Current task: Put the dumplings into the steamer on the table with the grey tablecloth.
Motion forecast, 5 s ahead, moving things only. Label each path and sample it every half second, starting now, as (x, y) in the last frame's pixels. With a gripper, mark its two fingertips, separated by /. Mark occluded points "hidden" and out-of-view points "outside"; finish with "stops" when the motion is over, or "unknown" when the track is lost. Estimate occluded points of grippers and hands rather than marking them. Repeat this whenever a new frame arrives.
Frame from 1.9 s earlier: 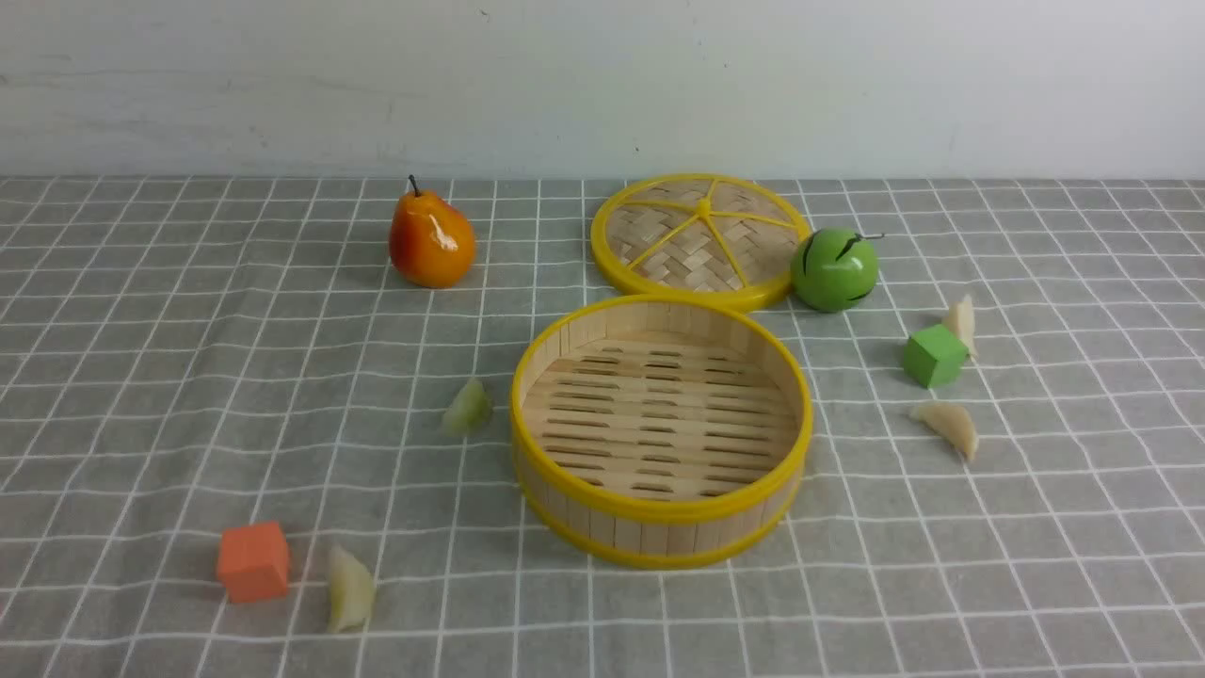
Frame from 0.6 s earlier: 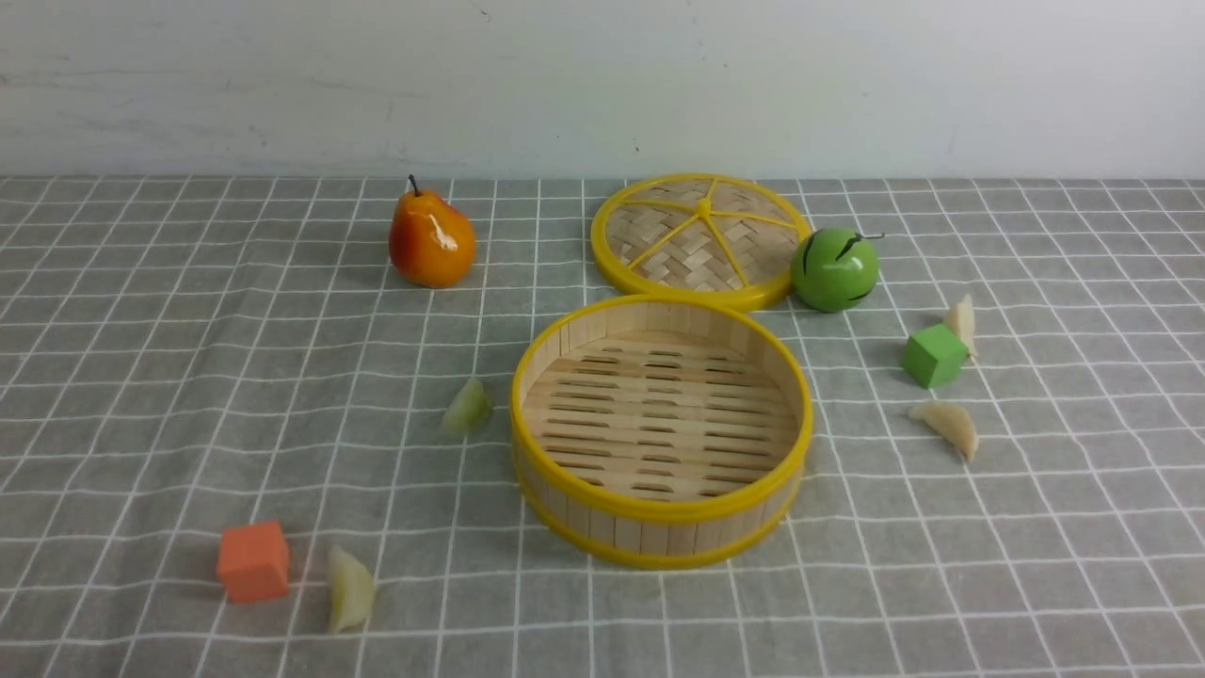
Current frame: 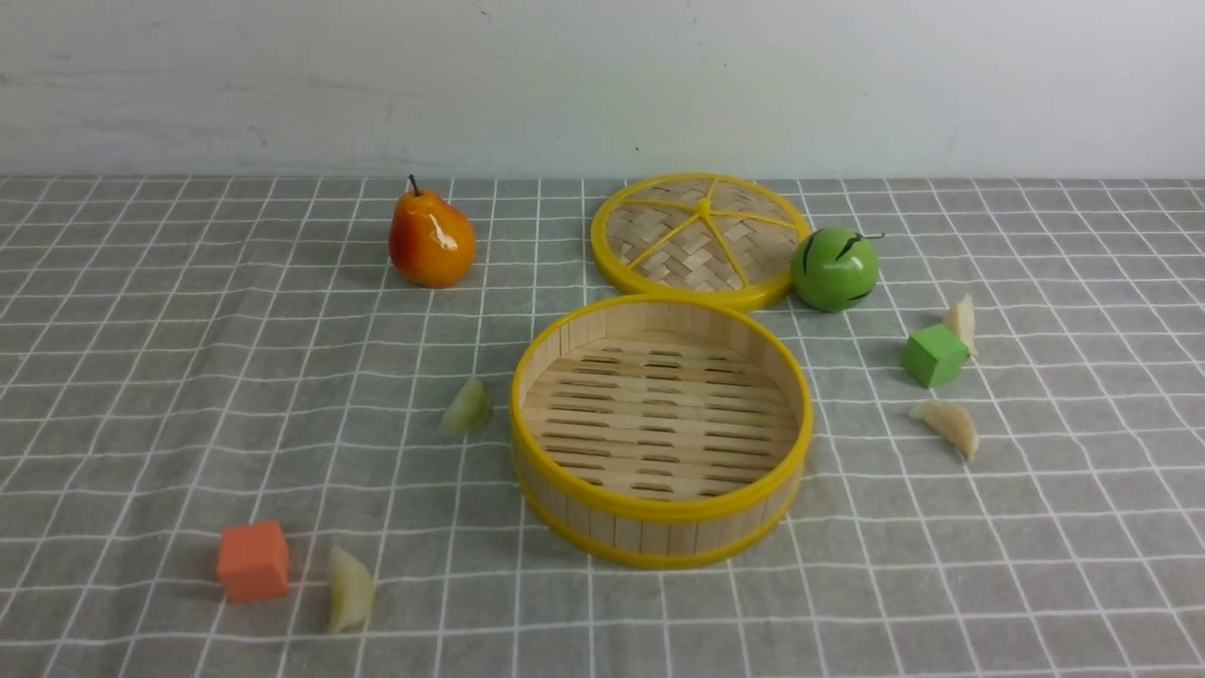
pale green dumpling: (467, 407) (467, 407) (467, 407) (467, 407) (464, 408) (502, 363) (554, 329) (587, 361) (614, 386) stops
robot's left gripper: outside outside/(2, 183) (345, 393)/(345, 393) (467, 349)/(477, 350) (458, 414)/(501, 419) (449, 363)/(481, 365) (598, 369)/(629, 366) (589, 346)/(647, 337) (351, 389)/(413, 392) (358, 545)/(411, 539) (351, 595)/(393, 593)
robot's right gripper: outside outside (1116, 620)/(1118, 619) (1071, 604)/(1074, 603) (1063, 598)/(1067, 597) (1057, 599)/(1063, 598) (1052, 597)/(1058, 596) (1042, 607)/(1050, 605) (1017, 614)/(1026, 613) (991, 638)/(1000, 636) (989, 639)/(1000, 636)

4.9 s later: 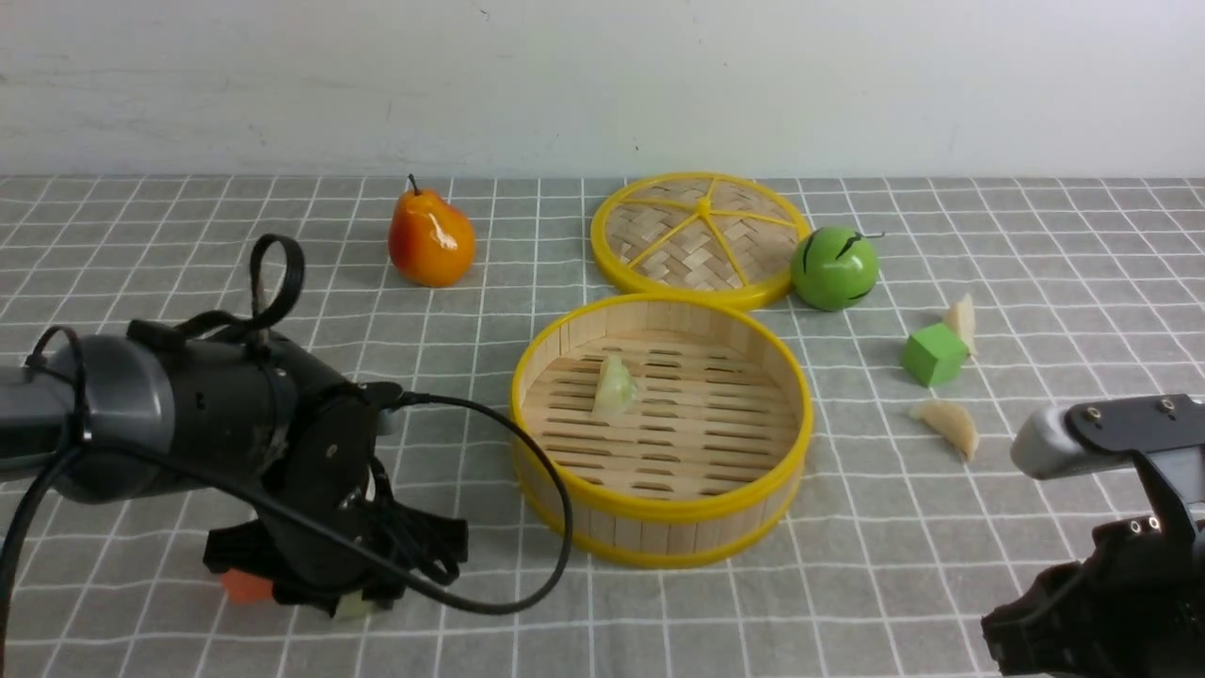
pale green dumpling: (352, 591) hidden hidden hidden (627, 444) stops
white dumpling: (949, 426) (949, 426) (949, 426) (949, 426) (936, 421) (871, 399) (805, 376) (746, 375) (717, 445) stops
white dumpling: (960, 324) (960, 324) (960, 324) (960, 324) (960, 324) (960, 324) (960, 324) (960, 324) (960, 324) (960, 324) (971, 298)
robot's left gripper: (351, 600)/(393, 598) (504, 409)/(545, 402) (612, 451)/(648, 450) (593, 332)/(666, 334) (200, 266)/(200, 266) (1, 640)/(1, 640) (15, 617)/(15, 617) (22, 597)/(22, 597) stops
robot's right gripper: (989, 639)/(999, 637) (977, 623)/(990, 621) (974, 621)/(989, 618) (974, 636)/(990, 630) (1002, 372)/(1045, 372) (922, 382)/(970, 370) (927, 408)/(950, 401) (718, 406)/(739, 400) (708, 394)/(766, 380) (947, 277)/(1015, 291) (951, 317)/(978, 322)

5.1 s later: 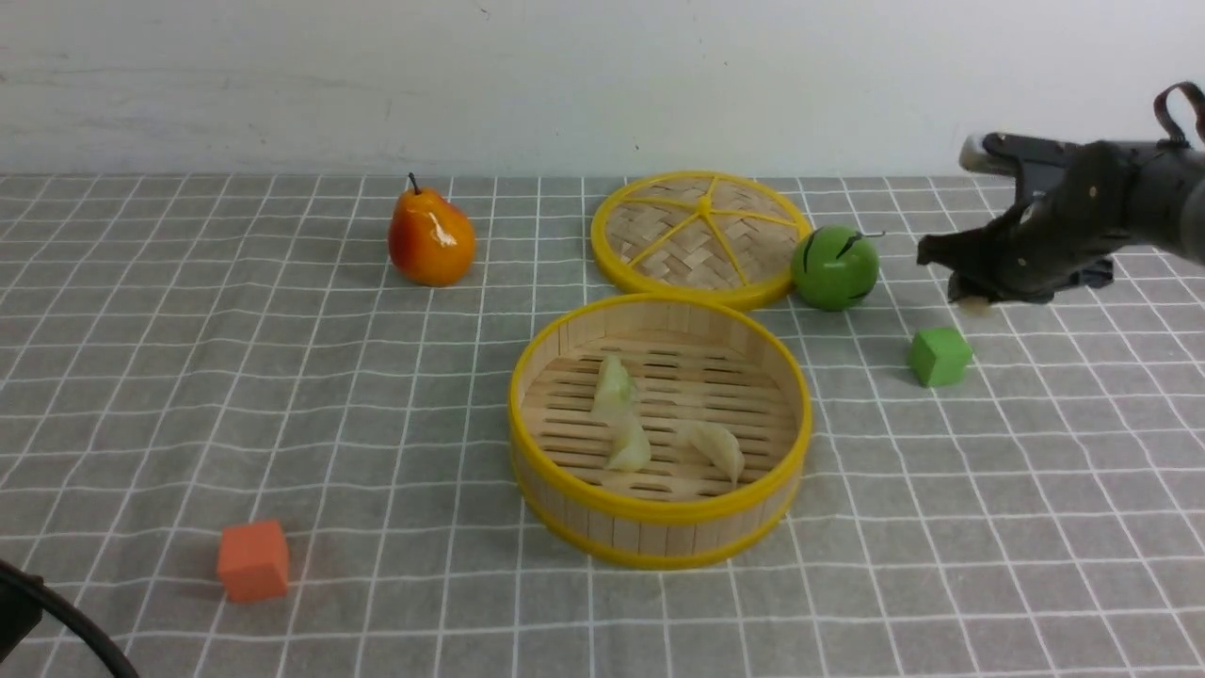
white dumpling: (973, 292) (884, 318) (795, 343) (706, 369) stops
robot's left gripper: (28, 594)/(29, 594) (27, 592)/(31, 593) (35, 592)/(41, 593) (33, 592)/(44, 594) (32, 592)/(45, 594) (30, 592)/(47, 594) (29, 592)/(49, 595) (20, 600)/(44, 603) (17, 601)/(45, 605) outside outside
robot's right gripper: (954, 293)/(984, 297) (749, 321)/(777, 317) (674, 368)/(717, 360) (821, 48)/(830, 46) (1141, 222)/(1142, 221) outside (1193, 619)/(1199, 616) outside stops

